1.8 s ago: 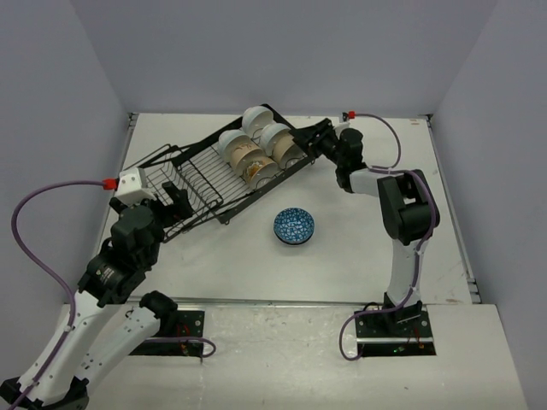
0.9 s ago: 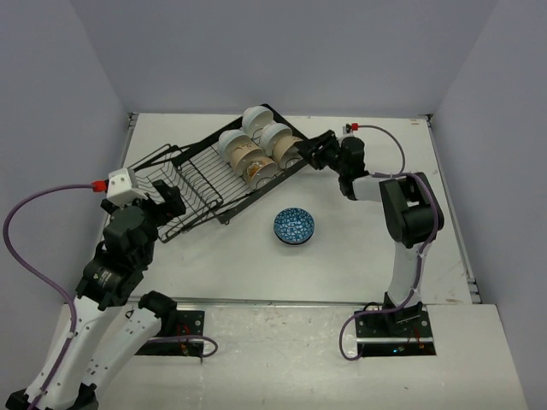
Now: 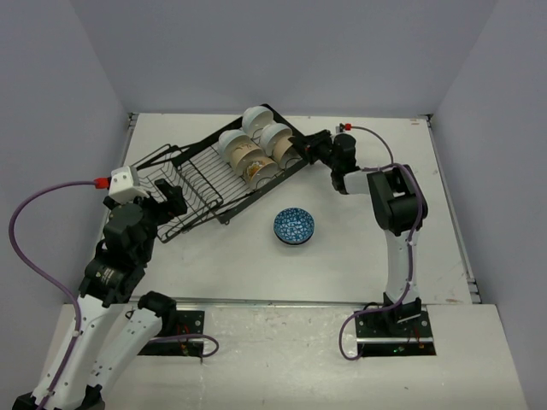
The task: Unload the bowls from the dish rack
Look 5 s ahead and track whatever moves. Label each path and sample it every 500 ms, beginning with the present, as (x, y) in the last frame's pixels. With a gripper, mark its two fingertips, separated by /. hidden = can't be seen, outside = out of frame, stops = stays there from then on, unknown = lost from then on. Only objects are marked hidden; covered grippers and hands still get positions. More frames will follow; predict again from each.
tan bowl with small motif: (288, 151) (288, 151) (286, 149) (286, 149) (287, 146) (291, 141) (298, 136) (323, 145) (351, 176) (339, 196) (333, 200)
robot's right gripper: (290, 140)/(290, 142) (290, 142)/(290, 143) (290, 140)/(290, 141) (292, 141)/(292, 142) (292, 138)/(292, 139) (294, 131)/(294, 132) (303, 127)/(303, 128) (327, 124)/(328, 124) (338, 171)/(339, 171) (322, 200)/(323, 199) (310, 201)/(327, 195)

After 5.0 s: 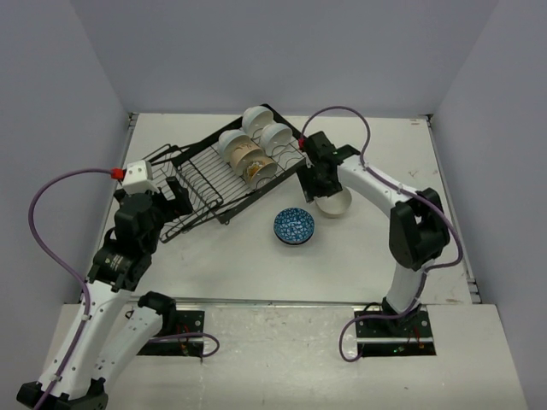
robot's right gripper: (310, 201)/(327, 195) (281, 164)/(300, 168) (267, 161)/(274, 172) (263, 161)/(266, 168) (259, 162)/(261, 167) (257, 162)/(258, 163) (259, 161)/(259, 162) stops

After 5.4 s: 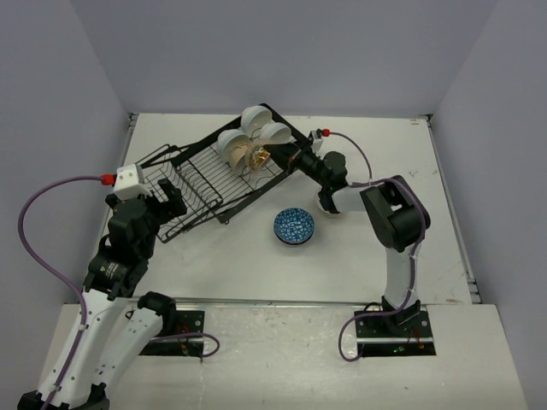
tan bowl with yellow flower: (261, 155) (312, 142) (379, 165) (388, 194) (389, 202) hidden hidden (388, 202) stops
robot's left gripper: (144, 199)/(178, 189) (144, 199)/(178, 189) (144, 199)/(178, 189) (144, 199)/(178, 190) (145, 199)/(178, 190) (163, 199)/(195, 193) (143, 201)/(177, 192) stops
robot's right gripper: (264, 147)/(264, 148) (305, 136)/(305, 136) (368, 163)/(370, 163) (376, 197)/(377, 197) (365, 198)/(377, 199) (321, 163)/(348, 165) (261, 155)/(273, 169) (250, 149)/(257, 162) (244, 148)/(247, 156) (240, 147)/(240, 149) (244, 149)/(244, 150)

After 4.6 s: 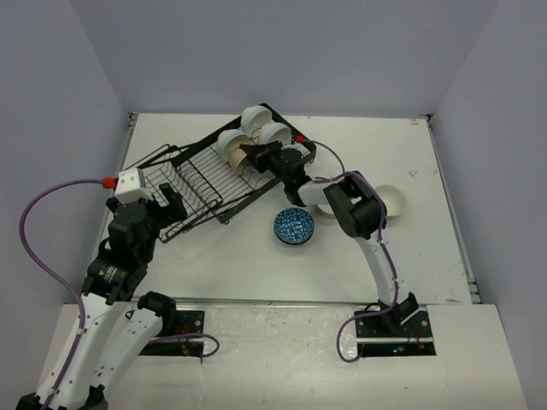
tan bowl with leaf pattern: (244, 157) (244, 156) (244, 157) (244, 158) (239, 154) (289, 161) (339, 168) (387, 174) (392, 181) (397, 187) (397, 197)
robot's right gripper: (241, 148)/(241, 149) (243, 148)/(243, 149) (243, 150)/(243, 151) (243, 150)/(243, 151) (237, 145)/(237, 147) (240, 139)/(240, 140) (277, 139)/(278, 138) (366, 170)/(368, 170) (373, 182)/(375, 182) (378, 190)/(380, 190) (379, 199)/(381, 199)

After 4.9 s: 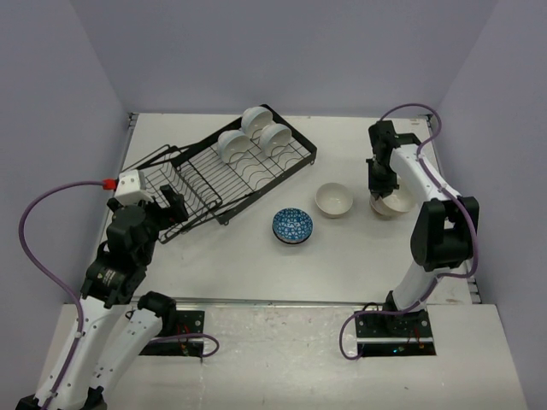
tan bowl with leaf pattern: (397, 197) (393, 197) (381, 190) (371, 185) (379, 191) (386, 196) (391, 198) stops
robot's right gripper: (379, 199)/(381, 199) (376, 198)/(378, 198) (374, 198)/(376, 198) (352, 187)/(354, 187) (363, 187)/(365, 187) (374, 194)/(376, 194) (372, 199)/(378, 199) (374, 196)/(379, 196) (375, 197)/(376, 197) (373, 199)/(379, 199) (358, 186)/(367, 185)

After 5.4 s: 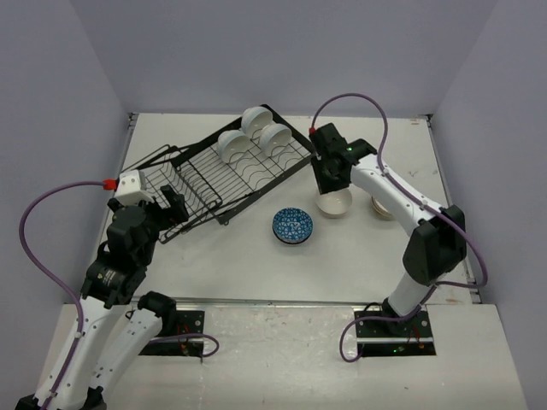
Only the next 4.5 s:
tan bowl with small motif: (333, 200) (333, 200) (336, 199) (377, 176) (391, 191) (394, 197) (393, 197) hidden hidden hidden
robot's left gripper: (148, 203)/(181, 195) (148, 203)/(182, 195) (148, 203)/(182, 195) (148, 203)/(181, 195) (148, 203)/(181, 195) (148, 203)/(181, 195) (149, 202)/(183, 195) (215, 163)/(249, 168) (227, 122)/(249, 141) (214, 130)/(234, 147)
robot's right gripper: (325, 191)/(334, 189) (313, 207)/(320, 205) (319, 205)/(319, 205) (372, 170)/(372, 170) (383, 187)/(384, 187) (378, 196)/(383, 196) (372, 189)/(387, 189) (326, 199)/(353, 197) (336, 198)/(363, 195) (334, 199)/(362, 198)

